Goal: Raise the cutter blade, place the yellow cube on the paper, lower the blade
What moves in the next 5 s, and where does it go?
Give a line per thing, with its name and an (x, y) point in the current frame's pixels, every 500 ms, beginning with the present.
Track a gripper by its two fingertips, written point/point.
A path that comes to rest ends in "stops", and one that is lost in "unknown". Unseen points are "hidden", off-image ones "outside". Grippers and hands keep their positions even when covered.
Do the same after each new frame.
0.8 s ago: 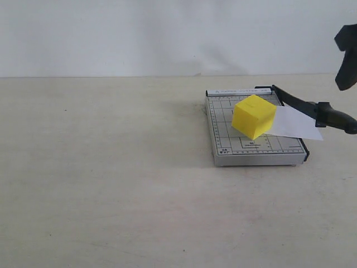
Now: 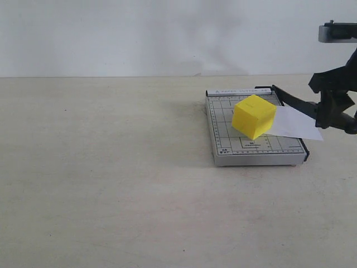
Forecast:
black cutter blade arm with handle: (319, 112) (318, 117) (317, 122) (315, 133) (313, 143) (312, 146) stops
robot's right gripper: (336, 112)/outside (348, 123)/outside (346, 127)/outside (335, 165)/(349, 166) (332, 179)/(345, 180) (319, 188)/(343, 189) (316, 177)/(349, 176) (347, 98)/outside outside outside outside

